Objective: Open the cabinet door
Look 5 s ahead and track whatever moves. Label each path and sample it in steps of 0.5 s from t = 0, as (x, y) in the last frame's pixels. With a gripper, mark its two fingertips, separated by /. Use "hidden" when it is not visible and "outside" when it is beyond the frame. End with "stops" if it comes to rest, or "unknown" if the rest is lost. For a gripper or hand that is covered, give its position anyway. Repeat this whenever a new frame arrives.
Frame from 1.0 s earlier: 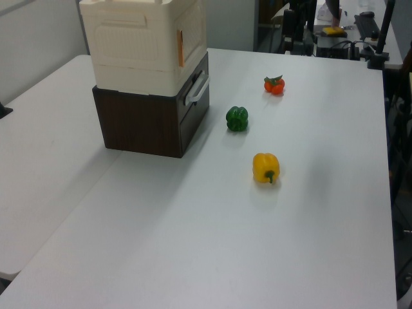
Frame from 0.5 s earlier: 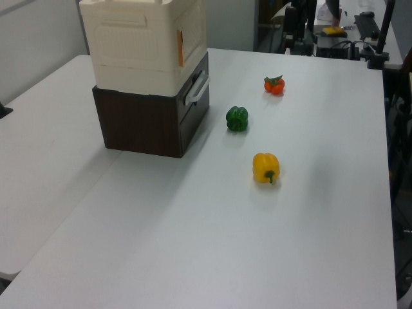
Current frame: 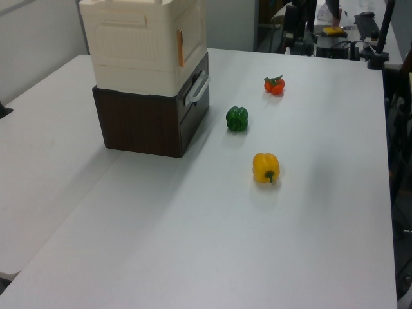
cream cabinet door with orange handle: (192, 33) (192, 33) (192, 33) (192, 33) (192, 33) (192, 33) (192, 33) (192, 33) (194, 32) (209, 32) (226, 31)
black robot gripper: (289, 46)/(291, 38) (257, 41)/(262, 33) (222, 39)/(230, 31) (198, 44)/(207, 37) (183, 49)/(194, 40) (180, 48)/(191, 40) (176, 47)/(187, 40) (179, 46)/(182, 43) (182, 46)/(185, 42) (215, 43)/(217, 41) (250, 42)/(252, 39)

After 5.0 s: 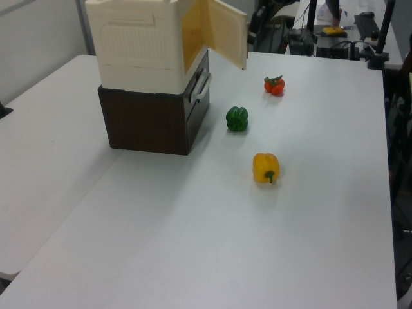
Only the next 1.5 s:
cream cabinet door with orange handle: (226, 31) (233, 28) (237, 26) (239, 25)
black robot gripper: (250, 42)/(251, 39) (271, 31)/(274, 25) (271, 30)/(274, 23) (267, 28)/(271, 22)

